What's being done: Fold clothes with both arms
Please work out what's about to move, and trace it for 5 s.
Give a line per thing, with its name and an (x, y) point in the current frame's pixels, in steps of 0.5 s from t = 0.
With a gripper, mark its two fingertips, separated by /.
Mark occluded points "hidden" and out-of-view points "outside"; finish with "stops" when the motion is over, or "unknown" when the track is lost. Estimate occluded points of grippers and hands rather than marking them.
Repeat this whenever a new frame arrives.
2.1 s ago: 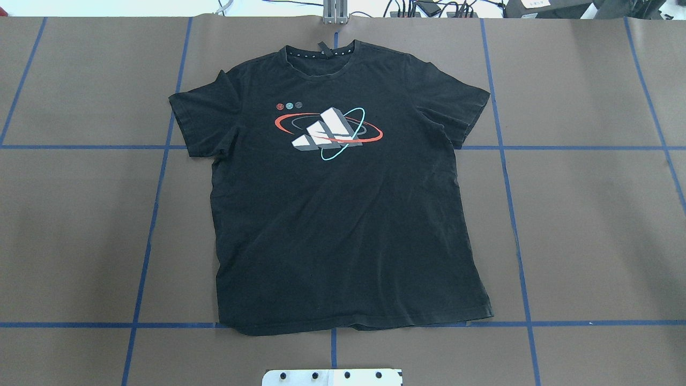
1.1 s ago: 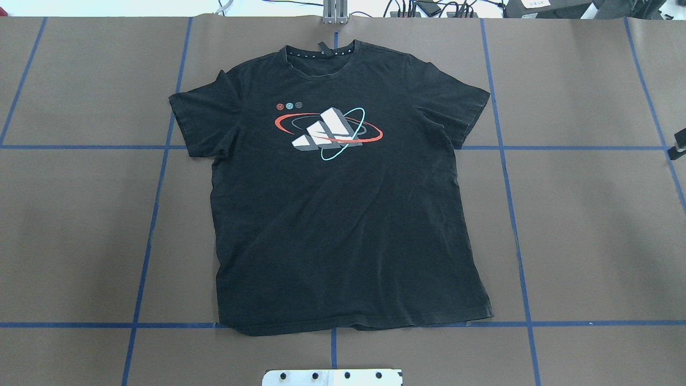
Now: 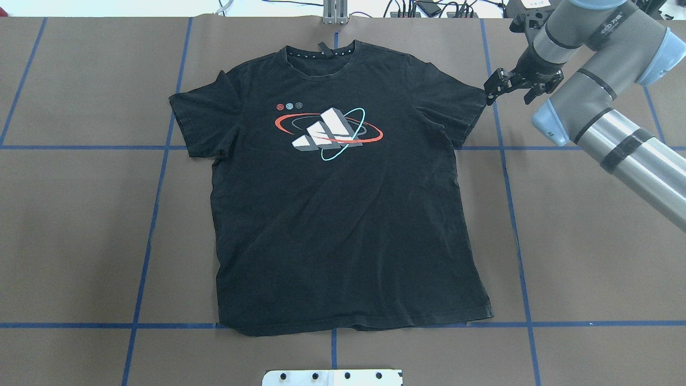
robot's left gripper: outside outside outside outside outside outside outside outside outside (27, 88)/(56, 99) (134, 99)/(161, 107)
robot's right gripper: (489, 104)/(524, 102) (479, 100)/(511, 98) (478, 100)/(504, 97) (476, 98)/(497, 95) (482, 91)/(482, 91) (441, 88)/(441, 88) (389, 86)/(389, 86) (375, 91)/(376, 91) (354, 96)/(378, 99) (395, 111)/(430, 118) (465, 133)/(499, 141)

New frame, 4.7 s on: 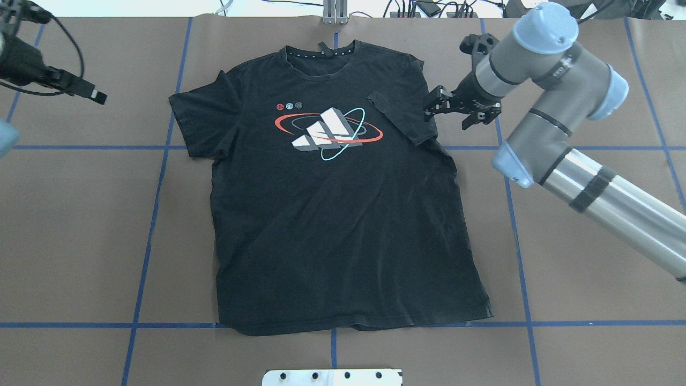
robot's left gripper: (73, 92)/(101, 101) (148, 97)/(173, 106) (159, 93)/(177, 100) (162, 94)/(176, 99) (167, 95)/(174, 97) (174, 92)/(174, 92) (169, 96)/(172, 97) (160, 93)/(176, 97) (165, 95)/(177, 98) stops
robot's right gripper: (425, 119)/(459, 126) (480, 142)/(515, 150) (491, 150)/(526, 158) stops

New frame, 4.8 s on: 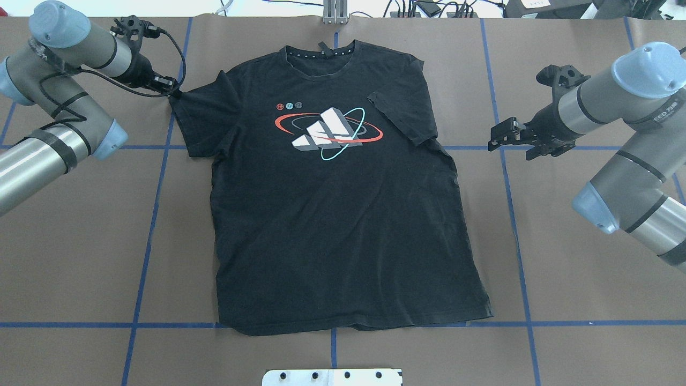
robot's left gripper: (169, 94)/(180, 97) (175, 95)/(176, 95) (174, 91)/(174, 91) (192, 85)/(192, 85) (257, 84)/(257, 84) (277, 82)/(278, 82) (271, 88)/(294, 82) (230, 117)/(260, 108) (220, 127)/(252, 118) stops
robot's right gripper: (490, 148)/(525, 156) (488, 147)/(523, 156) (488, 147)/(523, 156) (487, 148)/(522, 156) (487, 149)/(522, 157) (484, 148)/(519, 156) (460, 149)/(495, 165) (443, 217)/(479, 239) (465, 280)/(500, 307) (472, 301)/(502, 327) (473, 307)/(503, 331)

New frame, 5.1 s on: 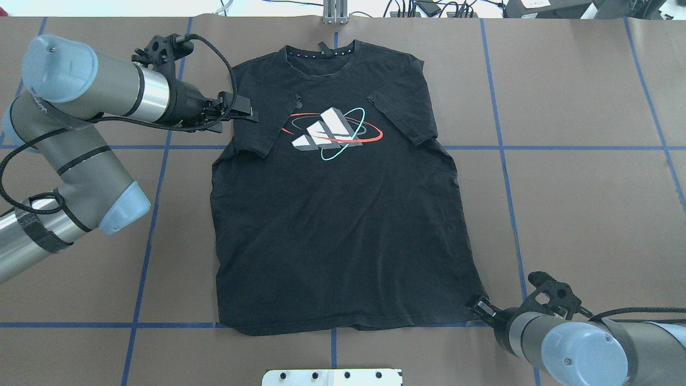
black printed T-shirt: (340, 198) (340, 201) (341, 203) (341, 206) (345, 215) (346, 219) (346, 219) (346, 219) (346, 219) (349, 226) (351, 230)
robot's left gripper: (224, 128)/(256, 119) (222, 129)/(255, 120) (218, 155)/(251, 145) (187, 246)/(221, 231) (176, 324)/(210, 305) (185, 346)/(216, 329) (201, 344)/(226, 331) (208, 340)/(221, 333) (217, 334)/(217, 334) (217, 343)/(217, 343) (221, 338)/(221, 338)
robot's right gripper: (474, 307)/(502, 331) (484, 316)/(490, 321) (486, 319)/(486, 319) (490, 342)/(490, 342) (495, 367)/(495, 367) (496, 367)/(496, 367) (495, 367)/(495, 367) (495, 367)/(495, 367) (495, 367)/(495, 367) (510, 369)/(510, 369) (517, 338)/(517, 338)

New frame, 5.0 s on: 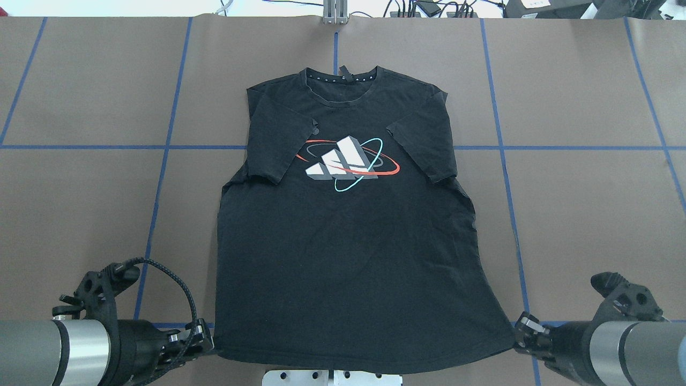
black printed T-shirt: (352, 233) (350, 197) (349, 164) (348, 156) (347, 149) (347, 149) (347, 149) (347, 149) (347, 149) (347, 149) (352, 158)
robot's left gripper: (220, 342)/(220, 342) (225, 240)/(225, 240) (221, 150)/(221, 150) (232, 90)/(232, 90) (232, 77)/(240, 72) (219, 73)/(243, 58) stops
robot's right gripper: (517, 344)/(517, 344) (505, 235)/(505, 235) (504, 144)/(504, 144) (482, 96)/(482, 96) (457, 77)/(464, 82) (443, 68)/(474, 90) (455, 132)/(484, 159) (459, 173)/(487, 198) (457, 193)/(485, 215) (460, 207)/(468, 213) (462, 210)/(462, 210)

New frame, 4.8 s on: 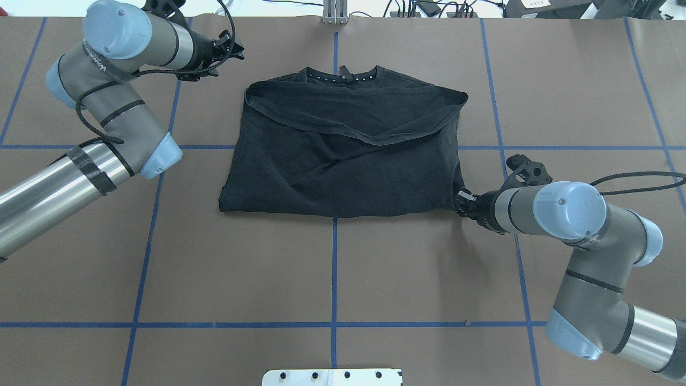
black printed T-shirt: (347, 149) (362, 175) (376, 201) (391, 226) (396, 244) (397, 247) (397, 247) (397, 247) (397, 247) (392, 243) (368, 222)
robot's left gripper: (217, 72)/(241, 57) (217, 72)/(241, 57) (220, 70)/(244, 54) (219, 75)/(243, 58) (202, 105)/(227, 88) (215, 188)/(242, 169) (230, 227)/(255, 211) (236, 227)/(259, 213) (240, 226)/(256, 216) (248, 217)/(248, 217) (244, 141)/(245, 140)
robot's right gripper: (462, 211)/(462, 211) (469, 212)/(469, 212) (476, 254)/(476, 254) (466, 359)/(466, 359) (461, 382)/outside (460, 286)/(492, 317) (467, 259)/(502, 292) (468, 259)/(502, 291) (468, 259)/(502, 291) (468, 257)/(503, 289) (468, 249)/(502, 281)

